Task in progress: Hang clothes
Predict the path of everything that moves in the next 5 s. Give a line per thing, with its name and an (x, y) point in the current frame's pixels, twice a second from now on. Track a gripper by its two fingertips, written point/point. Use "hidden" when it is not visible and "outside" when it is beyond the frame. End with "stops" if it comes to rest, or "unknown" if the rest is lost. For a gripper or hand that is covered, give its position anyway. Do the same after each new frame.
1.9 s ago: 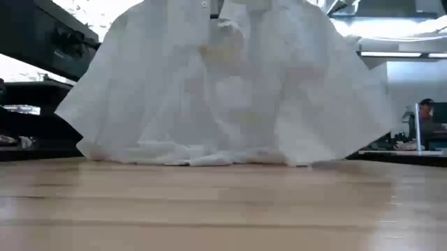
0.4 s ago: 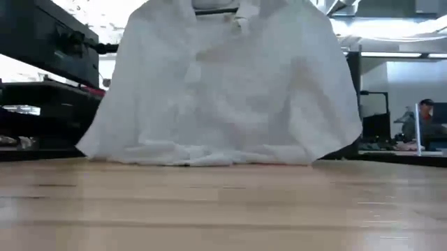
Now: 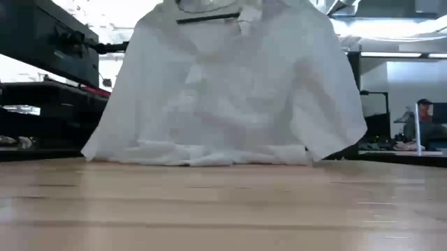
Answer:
white collared shirt: (225, 82) (223, 82) (223, 84) (226, 85) (229, 86) (236, 91) (237, 96) (228, 96) (218, 96) (214, 98) (222, 101)
dark plastic hanger: (213, 6) (207, 3) (201, 4) (203, 8) (208, 12) (220, 20) (230, 27) (230, 29) (229, 31) (229, 36) (230, 41)
robot's left gripper: outside outside outside outside outside outside (183, 4)/(185, 1) (180, 8)/(182, 5) outside stops
robot's right gripper: (247, 2)/(247, 3) outside/(239, 1) outside/(234, 1) (234, 0)/(234, 2) (235, 8)/(236, 9) (242, 18)/(242, 19) (252, 23)/(253, 24) (241, 33)/(241, 34) (243, 37)/(244, 37) (237, 46)/(238, 47) (235, 52)/(236, 53)

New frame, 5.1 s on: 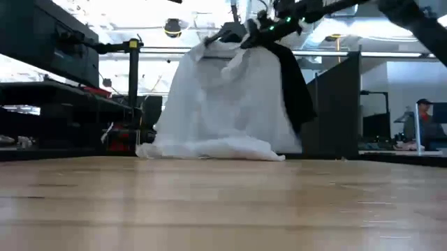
white collared shirt: (223, 101) (229, 92) (235, 82) (237, 76) (231, 74) (220, 77) (218, 77) (217, 73) (236, 82) (255, 92) (246, 92)
dark plastic hanger: (230, 42) (229, 26) (228, 11) (226, 1) (222, 0) (215, 1) (217, 0) hidden hidden (241, 32) (240, 28)
robot's left gripper: (183, 1)/outside outside outside (170, 7)/(173, 1) (175, 4)/(175, 3) outside outside outside outside (138, 26)/(144, 28) (138, 28)/(144, 29)
robot's right gripper: (239, 51)/(240, 51) (257, 19)/(258, 20) (256, 1)/(256, 2) outside outside outside (277, 4)/(277, 12) (269, 3)/(269, 8) (267, 14)/(267, 16) (271, 30)/(271, 31) (271, 32)/(272, 33)

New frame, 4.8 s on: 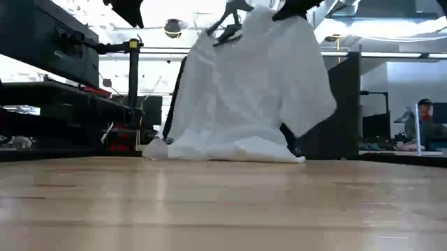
white collared shirt: (248, 88) (243, 98) stops
dark plastic hanger: (241, 22) (240, 38) stops
robot's left gripper: (138, 27)/(144, 28) (138, 28)/(144, 29) (137, 29)/(143, 30) (151, 25)/(157, 20) (180, 3)/outside outside (195, 12)/(200, 0) outside outside outside (185, 12)/(189, 4)
robot's right gripper: (271, 25)/(272, 26) (265, 42)/(265, 43) (268, 48)/(273, 52) (289, 4)/(297, 13) outside outside outside/(352, 15) (374, 28)/(369, 41) (361, 10)/(361, 11) outside outside/(289, 6)

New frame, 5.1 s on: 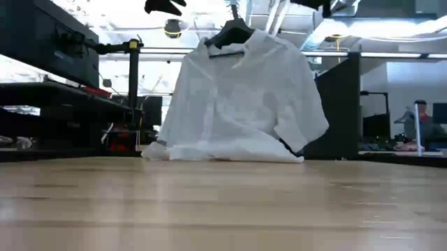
white collared shirt: (240, 98) (240, 98) (240, 98) (240, 97) (243, 86) (247, 75) (236, 73) (220, 73) (208, 78) (219, 84) (229, 89)
dark plastic hanger: (238, 39) (238, 39) (238, 39) (238, 38) hidden hidden (210, 0) (192, 0) (180, 0) hidden hidden
robot's left gripper: (181, 14)/(185, 7) (167, 25)/(171, 20) (167, 27)/(170, 22) (166, 27)/(170, 22) (167, 27)/(171, 22) (171, 17)/(176, 10) outside outside outside outside outside
robot's right gripper: (283, 2)/(286, 11) (283, 25)/(288, 28) (272, 49)/(275, 53) (271, 46)/(271, 47) (283, 16)/(284, 16) outside outside outside outside/(263, 4) (263, 7)/(263, 7) (306, 8)/(306, 8)

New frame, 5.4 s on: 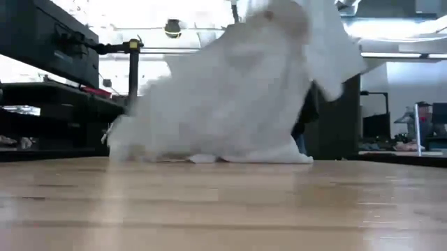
white collared shirt: (237, 94) (295, 106) (321, 119) (319, 126) (318, 128) (312, 118) (316, 132) (315, 137) stops
dark plastic hanger: hidden (126, 23) (101, 63) (78, 120) (76, 153) (73, 159) stops
robot's left gripper: outside (158, 5)/(160, 4) (131, 83)/(133, 83) (104, 129)/(108, 129) (82, 129)/(91, 124) (128, 88)/(134, 80) (141, 70)/(146, 62) (147, 70)/(151, 63) (148, 70)/(152, 64) (146, 71)/(150, 64) (151, 69)/(155, 63)
robot's right gripper: outside (307, 6)/(307, 6) (301, 59)/(301, 59) (298, 85)/(298, 85) (291, 83)/(291, 83) (273, 56)/(282, 70) (319, 64)/(332, 74) (279, 36)/(285, 44) (282, 29)/(288, 31) (277, 49)/(282, 52) (265, 56)/(268, 60)

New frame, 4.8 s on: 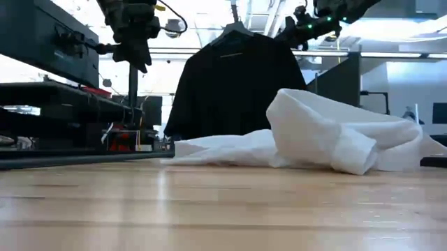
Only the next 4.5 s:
black t-shirt: (241, 97) (247, 92) (256, 81) (250, 69) (226, 71) (227, 70) (218, 69) (215, 65) (220, 60) (223, 56)
grey plastic hanger: (237, 37) (243, 29) (251, 12) (251, 0) hidden hidden hidden hidden hidden hidden
robot's left gripper: (148, 70)/(152, 64) (151, 70)/(155, 64) (150, 71)/(154, 67) outside outside outside outside outside outside outside
robot's right gripper: (270, 46)/(273, 50) (263, 47)/(263, 47) (282, 18)/(282, 19) outside outside outside outside outside outside outside

